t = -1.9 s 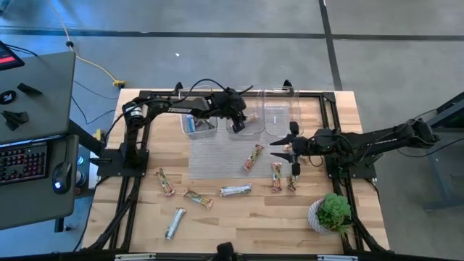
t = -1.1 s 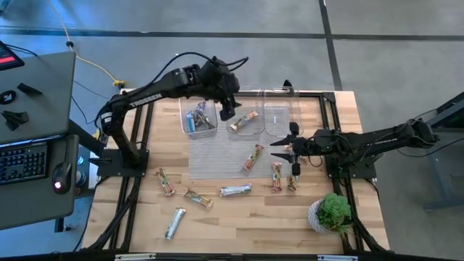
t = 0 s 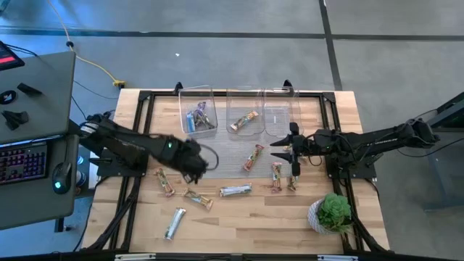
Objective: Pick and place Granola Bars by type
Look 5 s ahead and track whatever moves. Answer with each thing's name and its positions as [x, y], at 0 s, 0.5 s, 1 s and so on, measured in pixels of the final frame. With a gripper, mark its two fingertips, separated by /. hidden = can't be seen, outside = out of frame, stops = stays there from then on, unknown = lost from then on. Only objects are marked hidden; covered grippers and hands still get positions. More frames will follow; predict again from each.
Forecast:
gold and green granola bar: [198, 199] [198, 199] [198, 199] [198, 199] [198, 199] [198, 197] [197, 197] [210, 174] [225, 146] [241, 118] [244, 114]
robot's left gripper: [182, 155]/[189, 165] [200, 189]/[200, 202] [200, 192]/[199, 204] [198, 190]/[197, 202] [198, 190]/[197, 202] [198, 192]/[195, 203] [198, 192]/[197, 200] [216, 184]/[216, 190] [241, 115]/[244, 121] [245, 108]/[247, 112] [244, 115]/[246, 119]

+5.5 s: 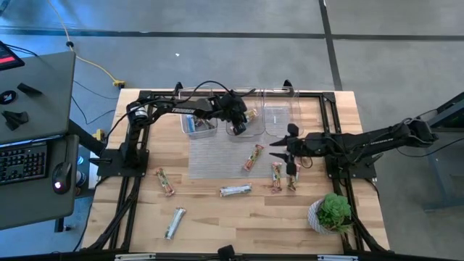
gold and green granola bar: [295, 154] [295, 154] [295, 154] [295, 154] [295, 154] [295, 154] [295, 154] [295, 154] [295, 154] [293, 153] [277, 144]
robot's left gripper: [244, 116]/[246, 120] [244, 115]/[246, 120] [244, 115]/[246, 119] [244, 115]/[246, 119] [244, 113]/[247, 120] [245, 106]/[249, 114] [242, 89]/[245, 98] [237, 88]/[241, 97] stops
robot's right gripper: [269, 153]/[270, 146] [269, 154]/[270, 147] [269, 154]/[270, 147] [269, 154]/[270, 147] [269, 154]/[270, 147] [270, 154]/[271, 147] [292, 156]/[294, 151] [299, 154]/[302, 149] [296, 156]/[299, 151] [295, 159]/[297, 156] [275, 154]/[276, 151]

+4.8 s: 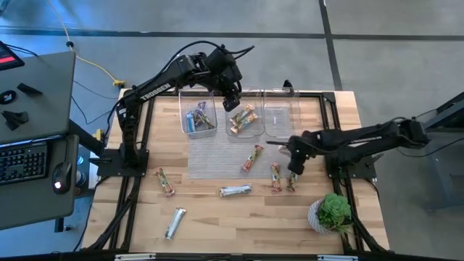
gold and green granola bar: [291, 153] [255, 130] [246, 130] stops
robot's right gripper: [291, 158]/[292, 155] [253, 132]/[253, 128] [245, 123]/[246, 120] [246, 122]/[247, 116] [252, 157]/[250, 151] [249, 163]/[246, 157] [251, 163]/[249, 157] [247, 156]/[245, 150] [247, 160]/[245, 154] [250, 169]/[246, 161] [249, 167]/[245, 159]

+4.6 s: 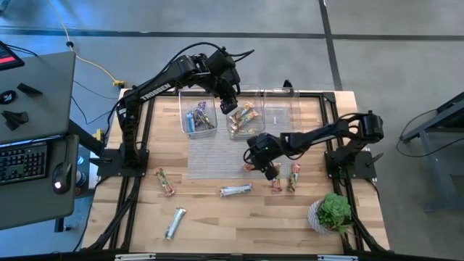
red and green granola bar: [256, 161] [256, 161] [257, 161] [257, 151] [257, 146] [258, 156] [258, 156] [258, 156] [258, 156] [260, 156] [261, 152]
robot's right gripper: [250, 170]/[246, 161] [250, 167]/[246, 159] [251, 166]/[248, 161] [252, 156]/[251, 151] [260, 145]/[259, 139] [256, 165]/[255, 156] [253, 158]/[253, 149] [255, 159]/[254, 151] [257, 161]/[256, 152] [258, 162]/[258, 153] [259, 161]/[258, 156]

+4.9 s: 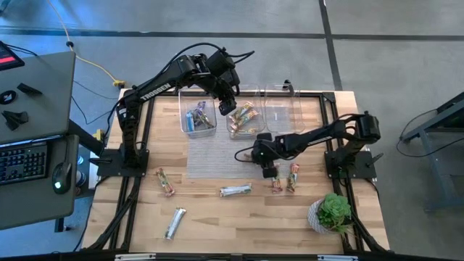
red and green granola bar: [261, 156] [263, 138] [272, 116] [282, 118] [281, 123] stops
robot's right gripper: [259, 161]/[258, 155] [262, 152]/[261, 149] [280, 116]/[282, 113] [283, 119]/[285, 116] [283, 119]/[286, 113] [286, 138]/[288, 131] [295, 166]/[298, 160] [293, 184]/[289, 177] [294, 185]/[289, 180] [299, 187]/[294, 182] [294, 189]/[292, 188]

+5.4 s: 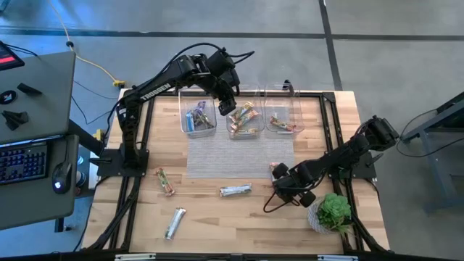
red and green granola bar: hidden hidden hidden hidden hidden [254, 153] [261, 118] [277, 114] stops
robot's left gripper: [232, 95]/[236, 104] [232, 95]/[236, 104] [232, 95]/[236, 104] [232, 95]/[236, 104] [232, 95]/[236, 104] [232, 95]/[236, 104] [232, 96]/[235, 105] [231, 97]/[234, 105] [231, 97]/[234, 105] [231, 97]/[234, 105] [230, 110]/[232, 118]
robot's right gripper: [288, 190]/[288, 190] [284, 189]/[284, 189] [289, 193]/[285, 188] [292, 193]/[285, 187] [285, 190]/[282, 186] [272, 141]/[270, 138] [270, 121]/[271, 117] [273, 114]/[275, 109] [271, 117]/[272, 111] [268, 169]/[264, 162] [264, 177]/[261, 170]

